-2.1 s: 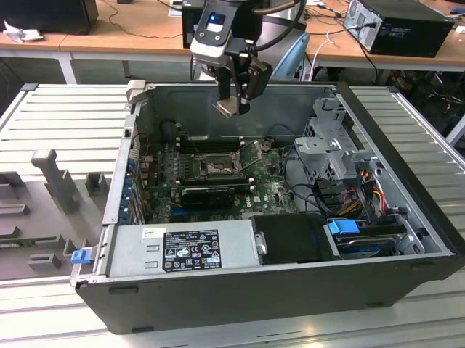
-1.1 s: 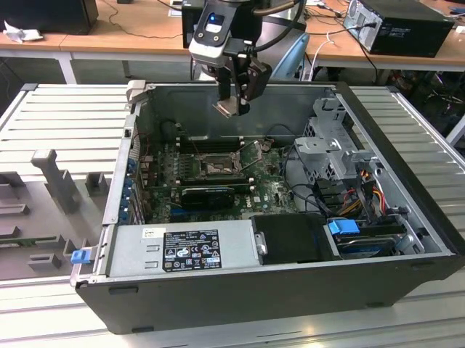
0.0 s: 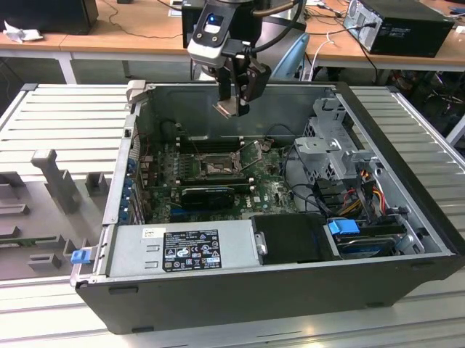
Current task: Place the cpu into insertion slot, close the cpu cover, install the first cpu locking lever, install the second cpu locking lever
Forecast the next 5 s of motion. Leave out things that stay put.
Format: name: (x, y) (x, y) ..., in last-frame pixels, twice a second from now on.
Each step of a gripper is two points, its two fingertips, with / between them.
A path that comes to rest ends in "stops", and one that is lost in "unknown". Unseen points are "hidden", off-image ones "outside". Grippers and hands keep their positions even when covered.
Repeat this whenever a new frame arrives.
gripper: (241, 116)/(226, 103) (241, 117)/(226, 104) (241, 117)/(226, 104) (240, 118)/(227, 105) (239, 120)/(227, 107) (238, 121)/(226, 107) (237, 122)/(226, 109) stops

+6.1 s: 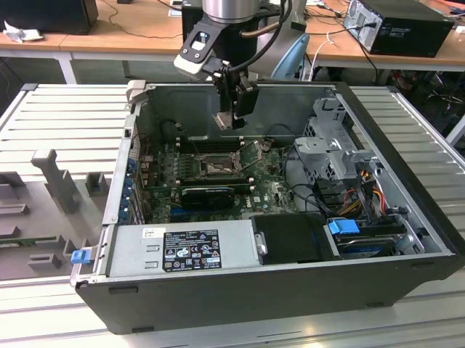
square silver CPU: (228, 120) (228, 121) (228, 122) (228, 123) (228, 125) (228, 126) (228, 127) stops
gripper: (236, 129)/(227, 115) (236, 131)/(227, 116) (236, 132)/(227, 117) (236, 133)/(227, 119) (235, 135)/(228, 120) (235, 136)/(228, 121) (234, 137)/(229, 122) (234, 138)/(229, 123) stops

